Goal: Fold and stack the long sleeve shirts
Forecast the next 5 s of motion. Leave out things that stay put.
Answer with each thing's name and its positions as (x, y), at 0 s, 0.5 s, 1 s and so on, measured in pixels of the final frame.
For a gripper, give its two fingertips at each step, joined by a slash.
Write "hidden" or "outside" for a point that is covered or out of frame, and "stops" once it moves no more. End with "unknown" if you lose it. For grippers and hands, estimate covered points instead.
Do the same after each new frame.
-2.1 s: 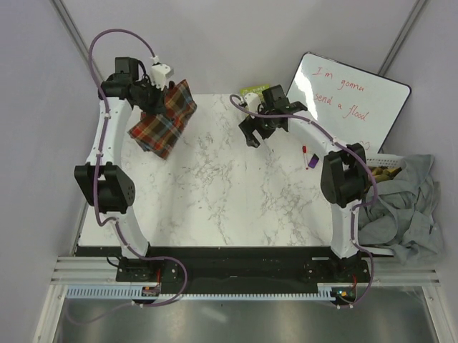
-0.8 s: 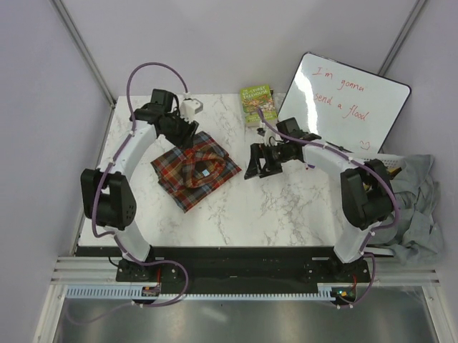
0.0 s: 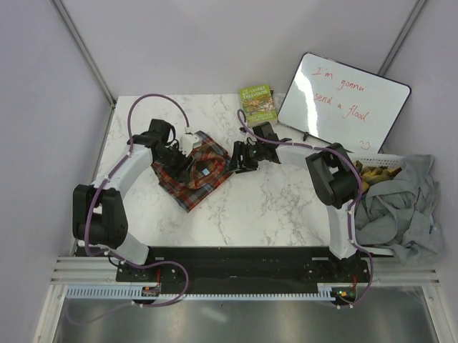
red plaid shirt: (196, 170) (196, 170) (196, 170) (197, 170) (199, 172) (195, 170) (196, 172) (205, 191) (203, 187) (206, 174) (214, 176)
robot's left gripper: (182, 173)/(189, 181) (181, 183)/(188, 193) (182, 184)/(182, 184) (179, 185)/(179, 185) (193, 206)/(193, 206) (193, 176)/(196, 181) (182, 196)/(183, 198) (225, 198)/(227, 204) (170, 169)/(177, 171) (176, 178)/(181, 179) (181, 180)/(184, 179)
robot's right gripper: (227, 171)/(236, 172) (230, 169)/(232, 169) (231, 169)/(231, 169) (232, 168)/(232, 168) (233, 165)/(233, 165) (226, 153)/(237, 150) (234, 171)/(244, 172) (243, 176)/(251, 176) (237, 188)/(242, 186) (237, 156)/(239, 154) (235, 140)/(244, 129)

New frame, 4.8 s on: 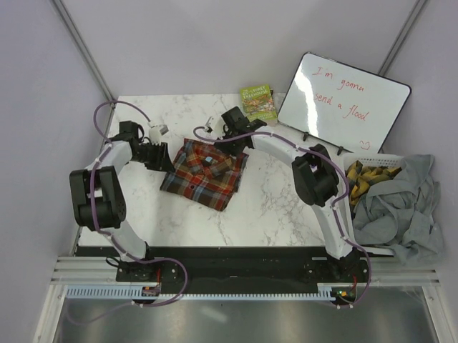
red plaid shirt: (205, 174) (222, 178) (224, 182) (224, 183) (217, 195) (215, 197) (215, 198) (215, 199) (214, 201) (214, 198) (214, 195)
robot's left gripper: (171, 170)/(175, 170) (205, 198)/(209, 198) (184, 197)/(189, 193) (192, 192)/(196, 188) (185, 186)/(185, 186) (190, 163)/(196, 170) (217, 161)/(216, 171) (222, 169)/(220, 179) (220, 177)/(219, 182) (221, 171)/(221, 171) (217, 167)/(217, 167)
robot's right gripper: (231, 154)/(238, 143) (238, 133)/(246, 125) (221, 178)/(224, 175) (236, 168)/(238, 166) (225, 200)/(229, 198) (234, 145)/(240, 142) (228, 162)/(234, 160) (221, 170)/(224, 168) (219, 171)/(221, 170) stops

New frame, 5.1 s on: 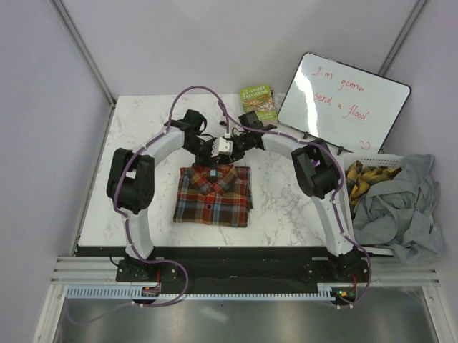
red plaid shirt: (214, 195) (214, 195) (214, 195) (214, 195) (199, 175) (172, 149) (156, 138) (153, 139) (152, 139) (150, 134) (148, 127)
robot's left gripper: (216, 164)/(216, 167) (192, 158)/(201, 165) (194, 205)/(202, 193) (201, 184)/(219, 191) (193, 193)/(213, 199) (137, 146)/(156, 149) (135, 149)/(153, 146) (132, 148)/(153, 144) (152, 176)/(172, 172) (149, 158)/(169, 153) (146, 143)/(165, 139)
robot's right gripper: (219, 166)/(222, 164) (233, 149)/(244, 147) (222, 201)/(231, 207) (229, 166)/(237, 166) (248, 151)/(258, 154) (255, 143)/(264, 148) (256, 143)/(265, 148) (257, 141)/(266, 146) (258, 141)/(266, 146) (262, 140)/(270, 145) (262, 142)/(271, 147)

